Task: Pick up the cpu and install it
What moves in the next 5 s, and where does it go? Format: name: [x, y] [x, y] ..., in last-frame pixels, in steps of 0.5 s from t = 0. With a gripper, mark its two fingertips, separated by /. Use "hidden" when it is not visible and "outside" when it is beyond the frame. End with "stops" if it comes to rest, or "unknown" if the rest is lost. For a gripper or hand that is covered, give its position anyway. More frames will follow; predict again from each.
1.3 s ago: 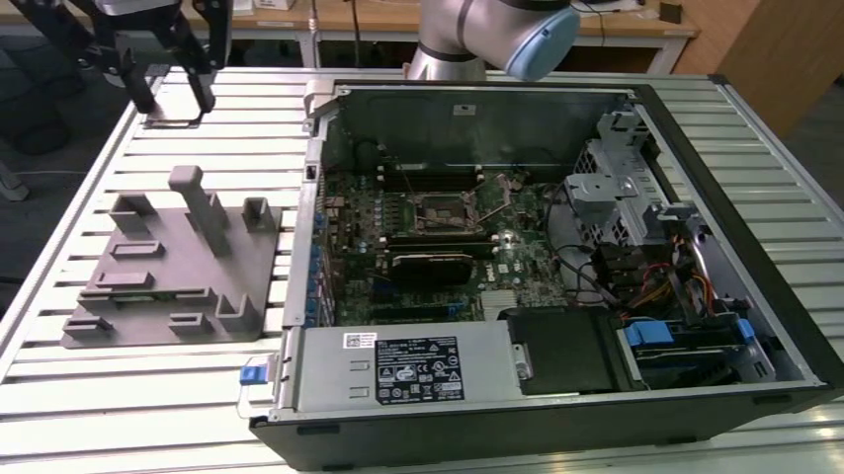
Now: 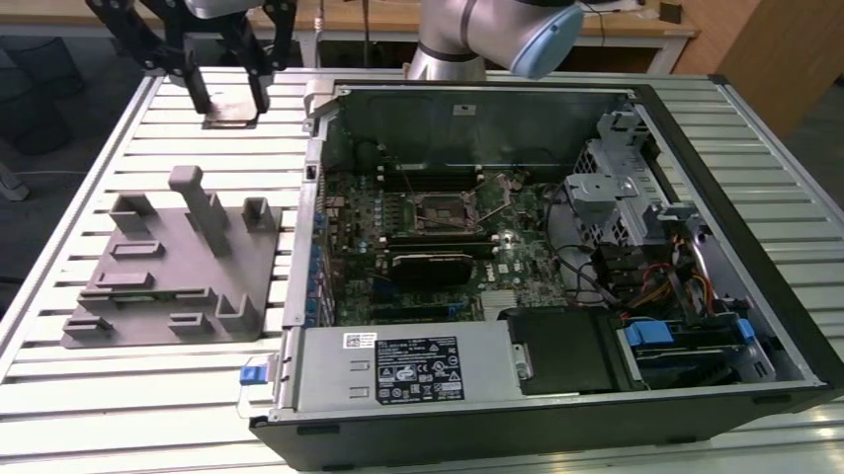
square silver CPU: [231, 109] [252, 108] [274, 107] [295, 107] [317, 106] [339, 105] [361, 104] [382, 102] [402, 101] [422, 99] [432, 99]
gripper: [265, 121]/[215, 121] [287, 121]/[238, 121] [309, 120]/[261, 121] [328, 118]/[280, 118] [345, 116]/[299, 117] [366, 116]/[320, 116] [386, 115]/[342, 115] [406, 114]/[363, 114] [425, 112]/[382, 113] [442, 111]/[400, 111] [457, 110]/[415, 110]

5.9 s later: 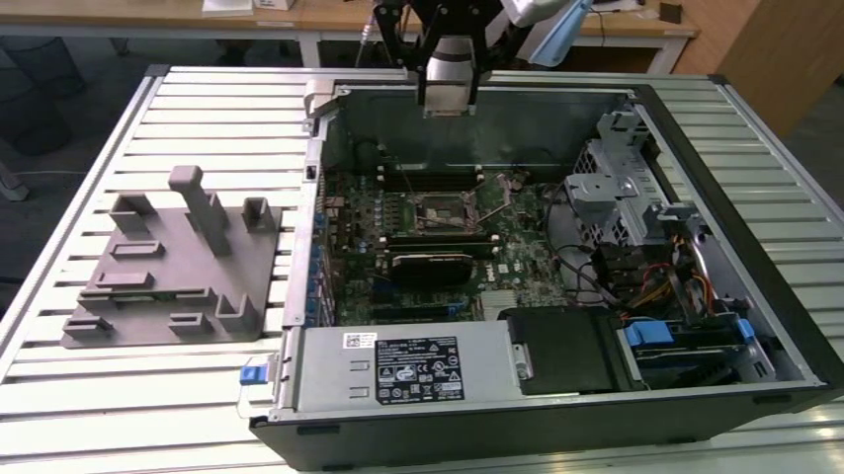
gripper: [464, 111]/[423, 111] [465, 112]/[423, 110] [466, 114]/[424, 110] [467, 115]/[426, 109] [467, 117]/[427, 109] [468, 119]/[428, 108] [468, 121]/[430, 108] [468, 123]/[431, 108] [467, 125]/[433, 109] stops

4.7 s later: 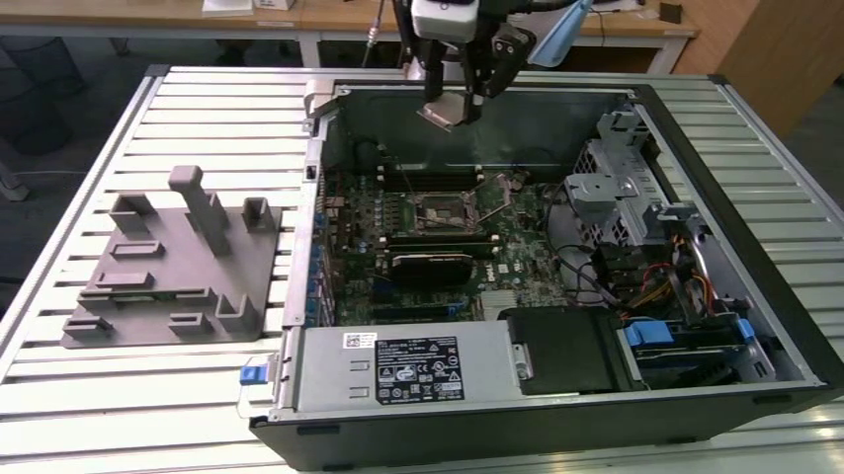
square silver CPU: [446, 111] [446, 113] [446, 117] [446, 120] [446, 123] [446, 127] [446, 130] [446, 133] [446, 136] stops
gripper: [467, 130]/[435, 111] [466, 132]/[436, 112] [464, 137]/[438, 115] [463, 141]/[440, 118] [461, 145]/[441, 121] [459, 149]/[443, 124] [458, 153]/[444, 127] [456, 157]/[445, 131] [454, 160]/[445, 134] stops

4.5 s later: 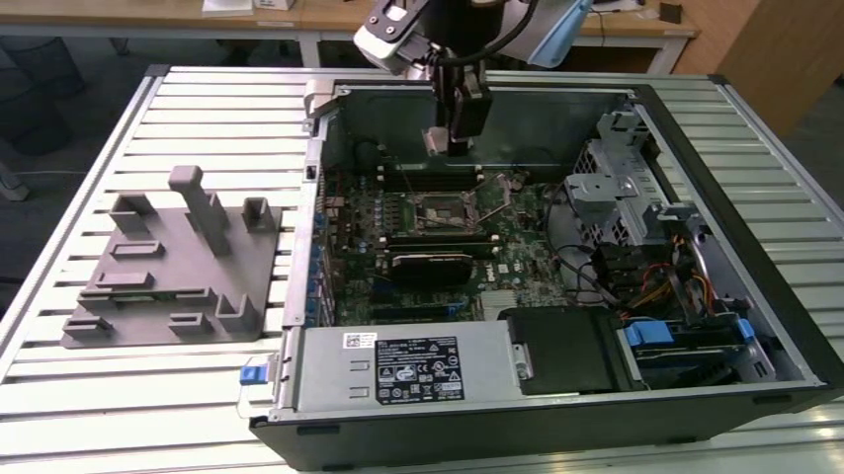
square silver CPU: [446, 140] [446, 140] [446, 141] [446, 141] [446, 142] [447, 146] [448, 152] [449, 157] [450, 162] [450, 165] [450, 169]
gripper: [454, 163]/[445, 137] [453, 164]/[444, 138] [453, 165]/[444, 139] [453, 165]/[444, 140] [453, 163]/[445, 138] [454, 167]/[446, 142] [455, 172]/[447, 147] [454, 178]/[448, 153] [454, 183]/[448, 158] stops

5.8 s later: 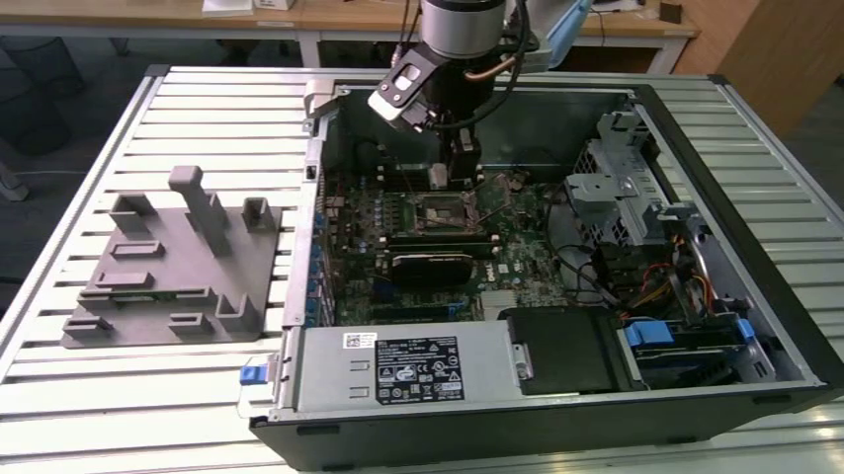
square silver CPU: [450, 175] [449, 177] [449, 179] [448, 181] [448, 184] [448, 186] [447, 189] [447, 192] [446, 197] stops
gripper: [452, 195]/[446, 171] [452, 195]/[446, 171] [452, 197]/[446, 173] [451, 201]/[446, 177] [451, 203]/[445, 179] [451, 204]/[445, 180] [451, 208]/[446, 184] [451, 212]/[445, 188] [450, 217]/[445, 193] stops

